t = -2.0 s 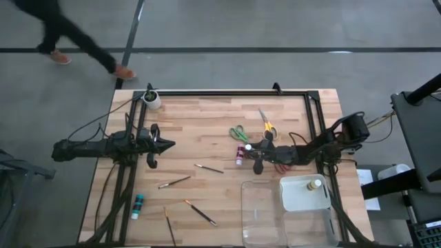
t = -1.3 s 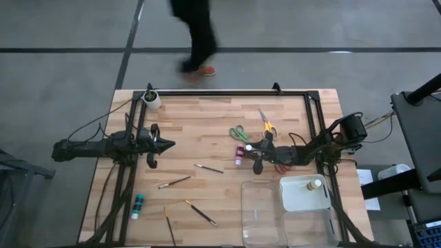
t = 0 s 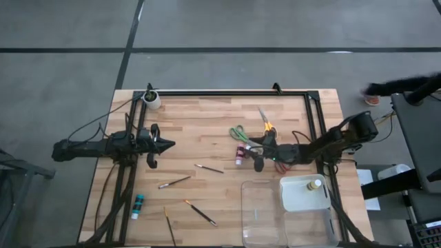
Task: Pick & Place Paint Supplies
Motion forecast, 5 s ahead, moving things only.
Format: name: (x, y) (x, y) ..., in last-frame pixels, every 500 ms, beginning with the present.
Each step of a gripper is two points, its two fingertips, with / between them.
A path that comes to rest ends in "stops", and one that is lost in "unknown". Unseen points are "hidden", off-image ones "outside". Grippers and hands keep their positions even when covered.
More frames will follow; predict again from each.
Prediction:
light pink paint bottle: (248, 151) (248, 151) (248, 151) hidden hidden hidden hidden hidden hidden (253, 149) (268, 155)
robot's right gripper: (243, 148)/(248, 138) (247, 149)/(252, 138) (249, 150)/(253, 139) (248, 153)/(251, 141) (248, 154)/(250, 142) (247, 152)/(249, 142) (248, 150)/(248, 146) (248, 151)/(248, 146) (249, 150)/(249, 145) (253, 145)/(254, 141) (273, 152)/(275, 148)

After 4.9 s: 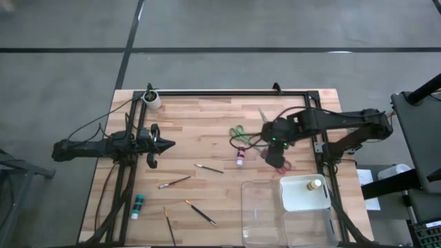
light pink paint bottle: (265, 153) (279, 162) hidden hidden hidden hidden hidden hidden hidden hidden hidden
robot's right gripper: (269, 151)/(270, 147) (284, 159)/(286, 155) (292, 172)/(295, 168) (296, 180)/(299, 177) (299, 183)/(302, 180) (298, 184)/(302, 181) (300, 184)/(304, 180) (298, 186)/(302, 183) (298, 186)/(302, 183) (297, 185)/(305, 180) (296, 185)/(307, 179)

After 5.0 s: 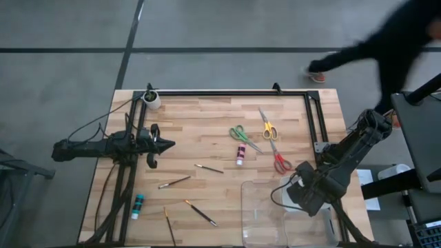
robot's right gripper: (296, 185)/(307, 179) (286, 175)/(296, 167) (277, 157)/(284, 146) (259, 145)/(255, 134) (248, 153)/(240, 145) (244, 159)/(234, 153) (244, 161)/(234, 156) (245, 163)/(234, 159) (244, 161)/(236, 158) (243, 160)/(238, 158) (238, 159)/(234, 155)

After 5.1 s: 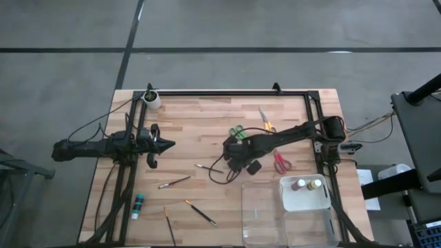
robot's right gripper: (236, 159)/(233, 154) (227, 159)/(224, 154) (212, 150)/(210, 143) (220, 150)/(218, 144) (223, 150)/(221, 144) (222, 149)/(220, 143) (217, 145)/(216, 140) (216, 149)/(216, 144) stops

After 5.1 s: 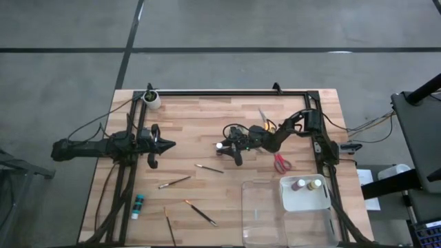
robot's right gripper: (217, 150)/(216, 145) (216, 151)/(215, 144) (216, 152)/(215, 142) (219, 150)/(218, 138) (222, 145)/(221, 132) (218, 149)/(217, 137) (217, 152)/(216, 140) stops

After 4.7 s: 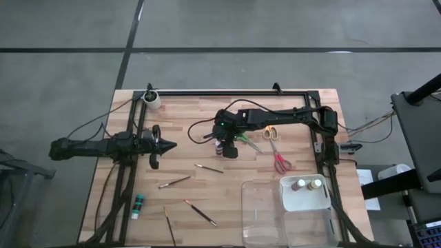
magenta paint bottle: (219, 148) (228, 147) (237, 146) (249, 148) (269, 160) hidden hidden hidden hidden hidden hidden
robot's right gripper: (218, 146)/(217, 142) (218, 146)/(218, 142) (226, 140)/(226, 135) (251, 145)/(252, 141) (276, 160)/(279, 156) (289, 179)/(292, 176) (294, 184)/(298, 181) (291, 186)/(294, 183) (287, 189)/(291, 186) stops

